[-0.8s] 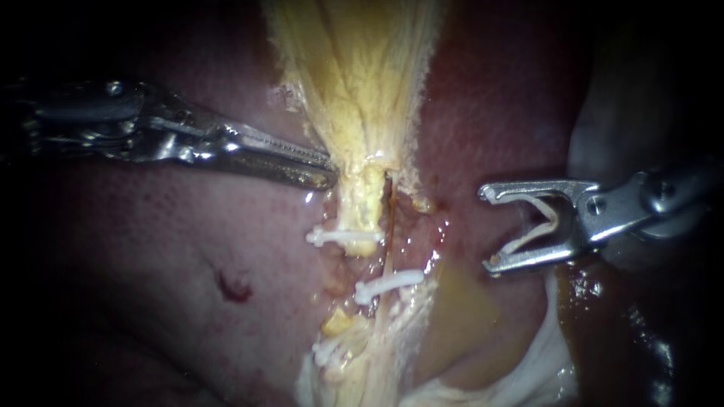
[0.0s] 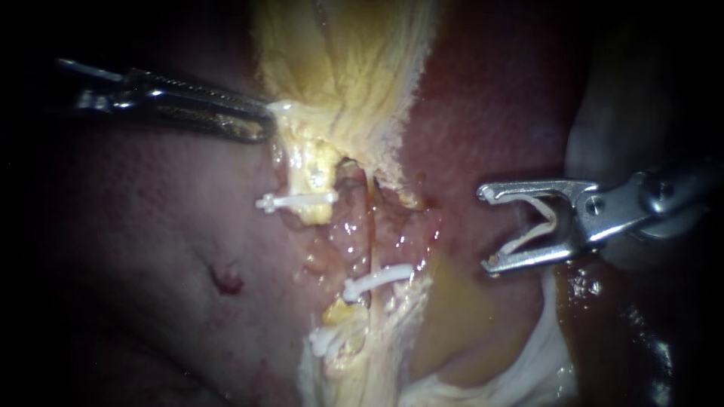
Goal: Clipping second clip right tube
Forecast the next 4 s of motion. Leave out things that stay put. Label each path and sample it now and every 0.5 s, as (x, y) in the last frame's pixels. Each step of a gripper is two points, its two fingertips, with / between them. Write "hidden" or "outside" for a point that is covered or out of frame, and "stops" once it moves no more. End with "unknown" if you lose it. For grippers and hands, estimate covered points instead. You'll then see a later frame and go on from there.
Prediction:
white surgical clip: (523, 226) (477, 252) (439, 260) (403, 265) (377, 280) (375, 289) (372, 296) (375, 295) (376, 290)
closed white surgical clip: (378, 280) (374, 279) (375, 280) (376, 280) (374, 284) (372, 296) (369, 304) (372, 304) (375, 300)
right gripper: (478, 192)/(483, 268) (436, 222)/(440, 295) (402, 233)/(402, 298) (371, 241)/(366, 300) (342, 260)/(346, 318) (334, 268)/(345, 329) (329, 278)/(344, 340) (331, 285)/(342, 332) (331, 292)/(337, 312)

